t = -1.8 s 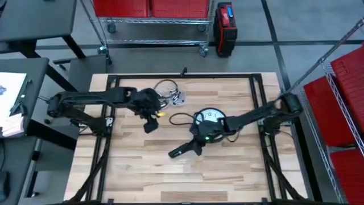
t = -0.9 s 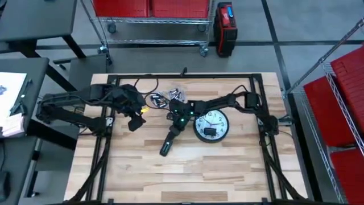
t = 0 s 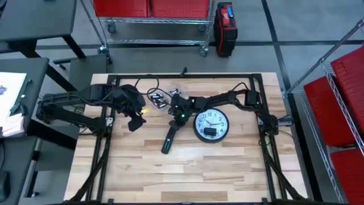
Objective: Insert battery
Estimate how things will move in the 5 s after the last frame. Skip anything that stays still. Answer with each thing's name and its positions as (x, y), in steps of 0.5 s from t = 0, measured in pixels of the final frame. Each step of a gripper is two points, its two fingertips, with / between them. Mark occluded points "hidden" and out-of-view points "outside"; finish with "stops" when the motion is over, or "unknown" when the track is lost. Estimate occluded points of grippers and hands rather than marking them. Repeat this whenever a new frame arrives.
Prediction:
black remote control: (169, 141) (168, 142) (168, 146) (168, 146) (168, 146) (168, 146) (168, 146) (168, 146) (168, 146) (168, 147) (171, 150)
left gripper: (148, 110)/(147, 108) (148, 110)/(147, 108) (148, 110)/(147, 108) (150, 107)/(149, 104) (151, 103)/(150, 101) (154, 110)/(153, 108) (157, 117)/(156, 115) (159, 120)/(158, 118) (169, 133)/(167, 130) (176, 150)/(170, 142) (174, 154)/(171, 145)
right gripper: (175, 135)/(168, 133) (174, 136)/(168, 134) (176, 134)/(169, 131) (175, 119)/(171, 114) (174, 104)/(173, 97) (176, 109)/(176, 99) (177, 114)/(179, 102) (185, 117)/(187, 103) (193, 123)/(195, 108) (195, 127)/(197, 111) (196, 127)/(197, 112)

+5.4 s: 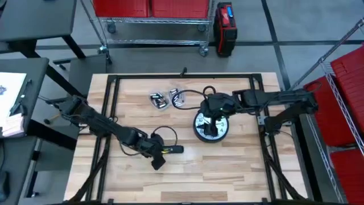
left gripper: (170, 152)/(168, 145) (175, 120)/(173, 115) (180, 88)/(177, 85) (184, 80)/(182, 79) (187, 86)/(183, 85) (187, 88)/(182, 88) (186, 88)/(181, 89) (185, 88)/(180, 90) (185, 88)/(180, 90) (187, 89)/(182, 90) (189, 88)/(183, 90)
right gripper: (196, 127)/(197, 112) (197, 109)/(201, 95) (199, 91)/(204, 79) (204, 86)/(209, 73) (208, 88)/(212, 74) stops

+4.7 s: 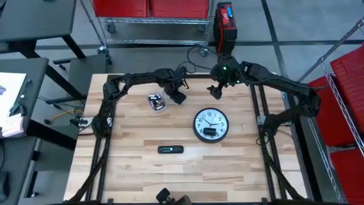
left gripper: (188, 88)/(183, 90) (189, 88)/(183, 90) (189, 88)/(184, 90) (189, 89)/(185, 90) (189, 91)/(187, 91) (190, 91)/(188, 91) (193, 85)/(191, 85) (196, 84)/(194, 84) (196, 91)/(195, 89) (194, 100)/(193, 97) (185, 104)/(185, 102)
right gripper: (206, 88)/(210, 75) (206, 88)/(210, 75) (206, 88)/(210, 75) (207, 88)/(210, 75) (207, 88)/(210, 75) (207, 88)/(210, 75) (208, 89)/(211, 75) (212, 87)/(216, 74) (218, 86)/(223, 73) (214, 95)/(217, 83) (196, 110)/(196, 96)

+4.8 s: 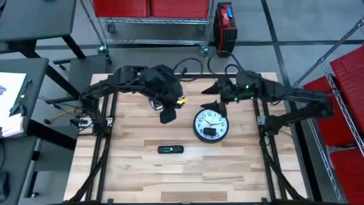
left gripper: (187, 102)/(187, 99) (183, 108)/(183, 105) (181, 112)/(181, 109) (181, 112)/(181, 109) (181, 112)/(181, 109) (181, 113)/(181, 110) (181, 112)/(181, 109) (182, 109)/(181, 106) stops
right gripper: (200, 106)/(201, 92) (190, 116)/(189, 101) (184, 118)/(182, 103) (185, 108)/(185, 94) (184, 108)/(185, 94) (183, 115)/(183, 100) (180, 115)/(180, 100) (180, 114)/(179, 102) (180, 110)/(180, 104) (181, 109)/(181, 104) (182, 107)/(182, 104)

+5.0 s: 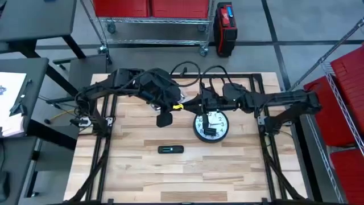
small battery: (183, 106) (183, 102) (187, 99) (197, 97) (206, 96) (209, 94) (208, 92) (202, 102) (181, 123) (169, 140) (169, 142)
left gripper: (183, 108)/(183, 105) (180, 109)/(178, 104) (178, 104)/(176, 98) (179, 89)/(176, 85) (182, 77)/(178, 74) (184, 75)/(181, 73) (180, 79)/(177, 77) (162, 96)/(160, 92) (146, 120)/(145, 117) (149, 138)/(148, 134) (153, 143)/(152, 139)
right gripper: (182, 107)/(182, 104) (184, 103)/(184, 100) (189, 100)/(189, 97) (199, 99)/(199, 96) (208, 97)/(208, 94) (210, 95)/(210, 92) (210, 93)/(210, 90) (204, 103)/(204, 100) (182, 123)/(182, 121) (171, 141)/(170, 138) (170, 143)/(170, 140)

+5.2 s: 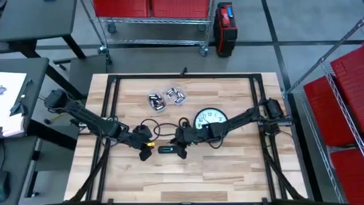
left gripper: (155, 145)/(154, 141) (159, 152)/(159, 148) (159, 154)/(159, 149) (160, 154)/(160, 146) (161, 155)/(160, 146) (162, 157)/(161, 145) stops

